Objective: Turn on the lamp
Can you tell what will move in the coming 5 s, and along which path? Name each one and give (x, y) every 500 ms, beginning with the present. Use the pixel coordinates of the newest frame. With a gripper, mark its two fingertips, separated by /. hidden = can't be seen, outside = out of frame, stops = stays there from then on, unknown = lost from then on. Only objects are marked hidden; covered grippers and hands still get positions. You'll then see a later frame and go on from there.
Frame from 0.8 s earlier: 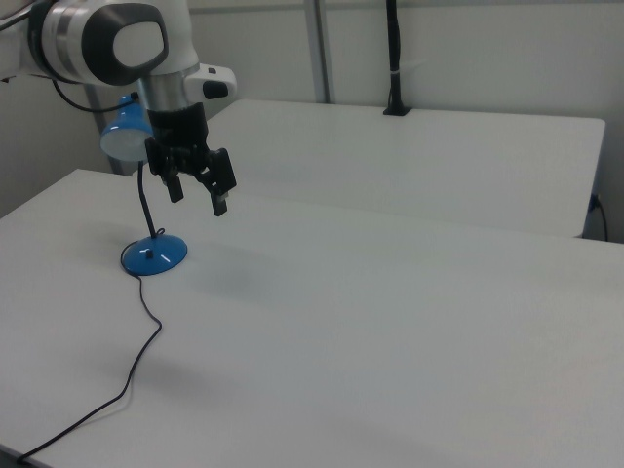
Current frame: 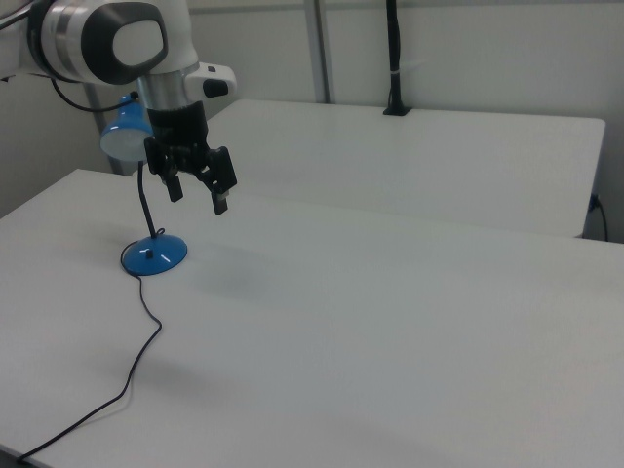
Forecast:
gripper: (220, 212)/(180, 201) (221, 212)/(180, 201) (216, 215)/(186, 208) (182, 212)/(181, 212) (172, 221)/(172, 221) (149, 250)/(149, 250) (141, 254)/(140, 254) (146, 247)/(145, 247) (151, 249)/(151, 249) stops

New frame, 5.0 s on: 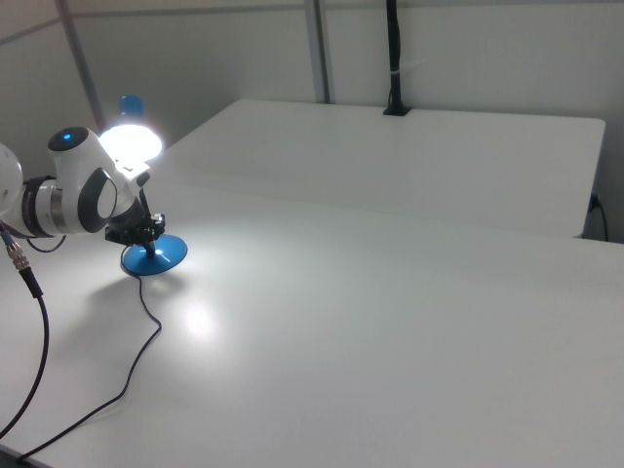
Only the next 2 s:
gripper: (152, 249)/(152, 249) (144, 247)/(143, 247) (128, 258)/(128, 258) (156, 241)/(156, 241) (191, 225)/(190, 225)

